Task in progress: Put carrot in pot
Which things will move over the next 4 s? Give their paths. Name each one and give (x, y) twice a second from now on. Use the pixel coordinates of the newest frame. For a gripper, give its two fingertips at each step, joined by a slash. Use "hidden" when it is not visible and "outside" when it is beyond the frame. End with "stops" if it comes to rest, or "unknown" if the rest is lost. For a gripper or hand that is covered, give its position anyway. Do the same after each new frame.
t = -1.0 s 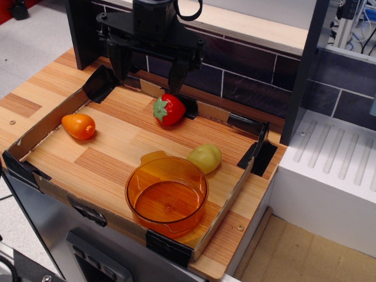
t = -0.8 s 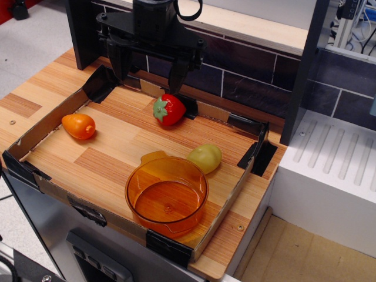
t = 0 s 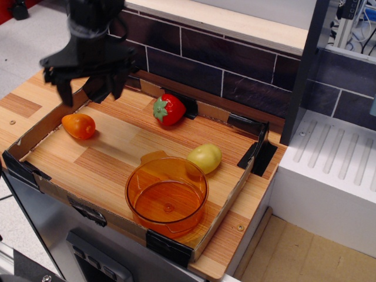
orange toy carrot: (79, 126) (79, 126) (79, 126) (82, 117) (84, 107) (120, 131) (152, 156) (167, 176) (182, 195)
black robot gripper: (69, 106)/(116, 99) (62, 129)/(106, 118) (61, 147)/(104, 135) (66, 137)/(105, 125) (72, 127)/(107, 116) (104, 153)/(143, 141) (135, 179)/(175, 166) (128, 157)/(176, 140) (122, 135)/(177, 114)

